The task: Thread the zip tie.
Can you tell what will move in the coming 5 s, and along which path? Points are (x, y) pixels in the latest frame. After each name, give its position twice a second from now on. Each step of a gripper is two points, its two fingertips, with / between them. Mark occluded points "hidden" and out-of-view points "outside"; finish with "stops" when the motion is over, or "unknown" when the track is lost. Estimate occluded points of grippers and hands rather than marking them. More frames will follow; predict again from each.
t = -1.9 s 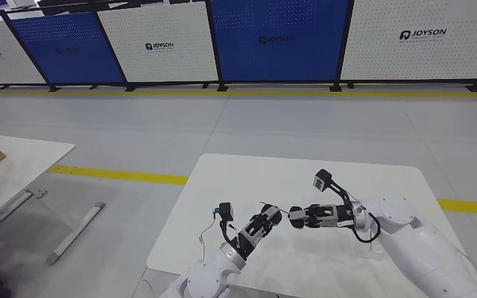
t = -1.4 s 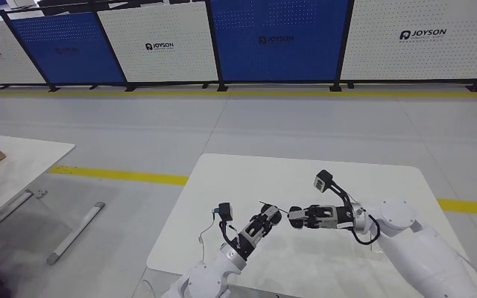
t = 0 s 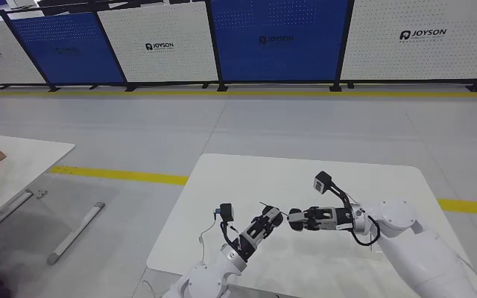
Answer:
black zip tie: (274, 209) (266, 206) (266, 208) (267, 213) (261, 198) (257, 191) (257, 197) (258, 204) (258, 201) (258, 198) (257, 203)
robot's left gripper: (279, 205)/(279, 205) (268, 200)/(268, 199) (267, 204)/(267, 204) (273, 214)/(273, 214) (267, 201)/(267, 200) (256, 186)/(256, 186) (262, 195)/(261, 195) (260, 200)/(260, 200) (259, 188)/(259, 187) (258, 188)/(258, 188) (259, 196)/(259, 195)
robot's right gripper: (287, 218)/(287, 218) (302, 207)/(298, 220) (309, 202)/(309, 222) (315, 219)/(318, 242) stops

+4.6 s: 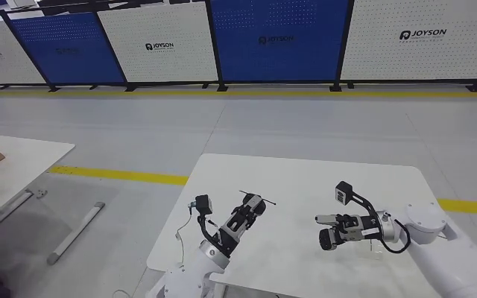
black zip tie: (258, 197) (257, 204) (255, 211) (257, 209) (261, 207) (269, 217) (273, 223) (275, 222) (276, 220) (273, 214) (269, 209)
robot's left gripper: (260, 193)/(260, 192) (259, 196)/(259, 195) (258, 208)/(258, 208) (258, 209)/(259, 209) (266, 203)/(266, 203) (272, 211)/(272, 211) (276, 220)/(276, 220) (279, 217)/(279, 217) (281, 218)/(281, 218) (278, 213)/(278, 213) (274, 207)/(274, 207)

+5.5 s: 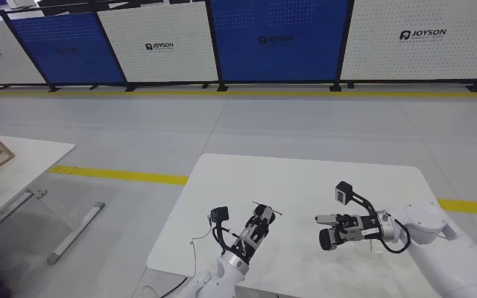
black zip tie: (268, 208) (272, 214) (274, 212) (274, 216) (274, 220) (274, 223) (278, 225) stops
robot's left gripper: (271, 204)/(271, 204) (276, 210)/(276, 210) (278, 209)/(278, 209) (264, 197)/(264, 197) (275, 216)/(276, 216) (278, 220)/(278, 220) (283, 221)/(283, 221) stops
robot's right gripper: (317, 217)/(319, 242) (317, 217)/(319, 242) (317, 217)/(319, 242) (317, 217)/(319, 242) (317, 217)/(319, 242) (316, 217)/(319, 242) (317, 217)/(319, 242) (314, 218)/(318, 242) (335, 218)/(352, 240) (335, 218)/(351, 240) (360, 211)/(389, 230)

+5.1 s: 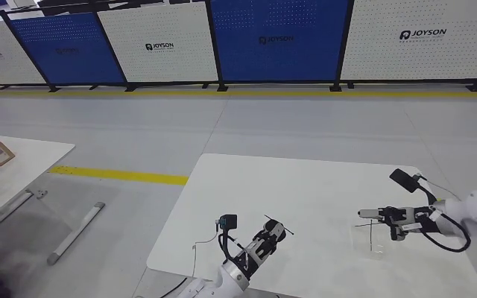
robot's right gripper: (359, 212)/(390, 231) (359, 212)/(390, 231) (378, 208)/(420, 226) (379, 209)/(422, 226) (380, 215)/(430, 222) (377, 215)/(426, 222) (370, 221)/(415, 219) (367, 227)/(409, 225) (356, 230)/(393, 231) (356, 220)/(398, 233) (357, 220)/(398, 231)

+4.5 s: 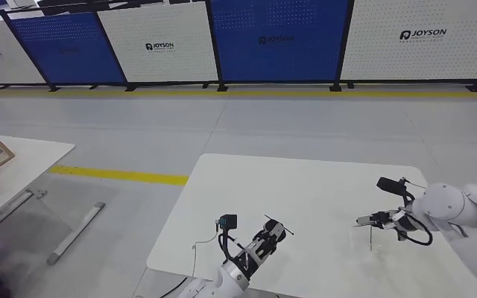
robot's right gripper: (356, 220)/(398, 233) (357, 220)/(398, 231) (360, 224)/(400, 233) (364, 229)/(389, 234) (363, 230)/(383, 234) (364, 232)/(378, 234) (363, 234)/(377, 236) (362, 235)/(377, 238) (364, 237)/(374, 238) (368, 236)/(368, 236) (370, 234)/(370, 234)

